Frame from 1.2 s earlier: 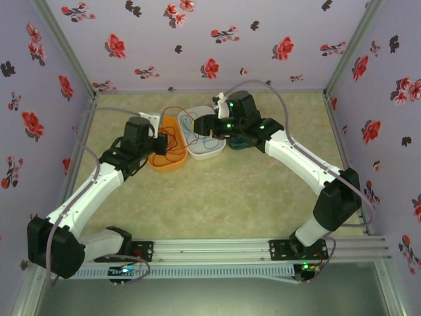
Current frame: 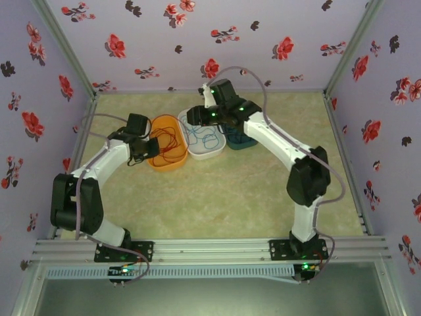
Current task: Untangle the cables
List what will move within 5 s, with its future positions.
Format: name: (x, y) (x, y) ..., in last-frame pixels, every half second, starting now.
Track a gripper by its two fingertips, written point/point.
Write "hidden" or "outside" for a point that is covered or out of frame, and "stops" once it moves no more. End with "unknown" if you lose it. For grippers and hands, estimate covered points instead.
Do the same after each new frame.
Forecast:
robot's left gripper: (154, 152)/(154, 152) (154, 154)/(154, 154) (156, 153)/(158, 152) (156, 154)/(165, 149) (149, 152)/(165, 144) (140, 151)/(160, 140) (131, 152)/(152, 140) (108, 163)/(130, 151) (100, 164)/(124, 154) (91, 165)/(115, 153) (100, 158)/(123, 149)
robot's right gripper: (188, 119)/(196, 119) (181, 131)/(186, 130) (177, 132)/(177, 132) (175, 140)/(175, 140) (178, 138)/(178, 138) (174, 137)/(179, 135) (176, 134)/(185, 130) (227, 129)/(244, 127) (272, 143)/(298, 148) (300, 154)/(324, 165) (308, 152)/(331, 166)

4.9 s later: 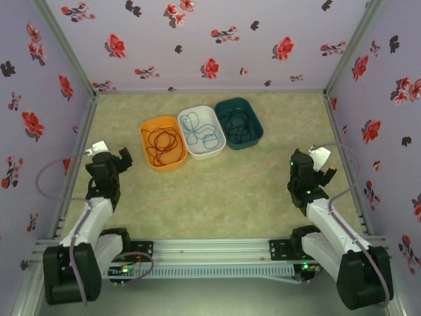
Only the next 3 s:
robot's left gripper: (97, 161)/(120, 151) (107, 147)/(130, 142) (115, 143)/(138, 141) (117, 146)/(140, 145) (121, 147)/(143, 147) stops
robot's right gripper: (306, 153)/(329, 166) (311, 151)/(332, 164) (303, 148)/(325, 159) (295, 145)/(316, 153) (286, 142)/(308, 147) (282, 143)/(303, 147) (282, 143)/(303, 147)

